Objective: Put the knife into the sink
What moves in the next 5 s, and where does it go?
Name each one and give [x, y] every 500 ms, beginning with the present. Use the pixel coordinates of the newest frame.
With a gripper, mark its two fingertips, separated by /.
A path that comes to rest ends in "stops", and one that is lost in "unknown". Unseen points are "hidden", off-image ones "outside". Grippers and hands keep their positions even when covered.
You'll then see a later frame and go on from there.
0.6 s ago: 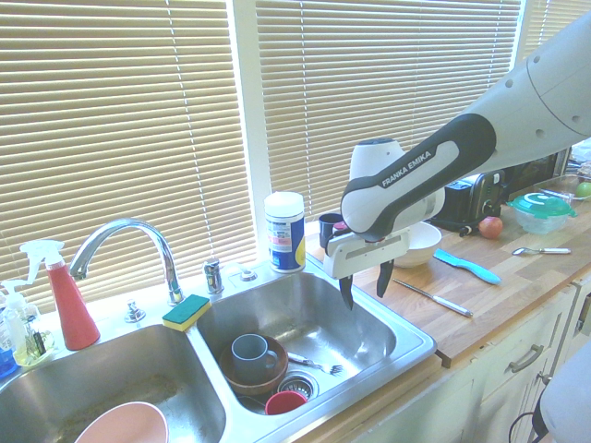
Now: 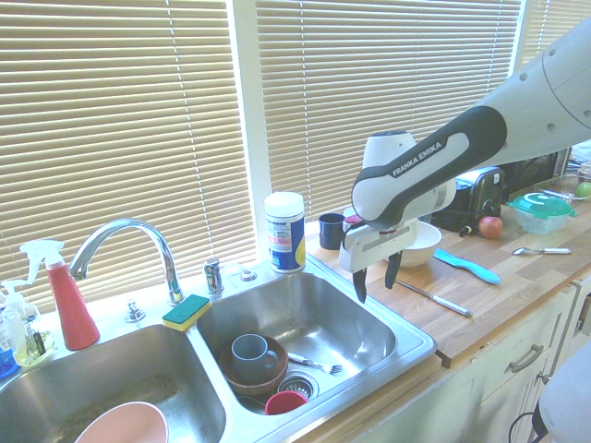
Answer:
silver table knife: [434, 297] [434, 297] [434, 297] [434, 297] [434, 297] [434, 297] [435, 297] [409, 284] [359, 275] [313, 299] [301, 331]
robot gripper: [363, 303]/[389, 289] [399, 303]/[422, 288] [428, 305]/[449, 290] [437, 312]/[457, 298] [439, 313]/[458, 300] [443, 312]/[457, 303] [448, 310]/[455, 306] [423, 298]/[430, 294] [371, 290]/[378, 287] [321, 312]/[328, 310] [307, 345]/[314, 342]

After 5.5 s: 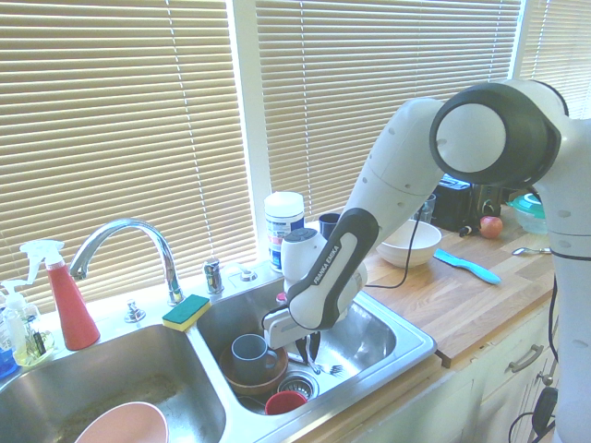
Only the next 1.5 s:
silver table knife: [299, 350] [299, 362] [300, 368] [300, 371]
robot gripper: [306, 364]/[312, 361] [305, 375]/[311, 372] [303, 379]/[313, 375] [301, 380]/[314, 373]

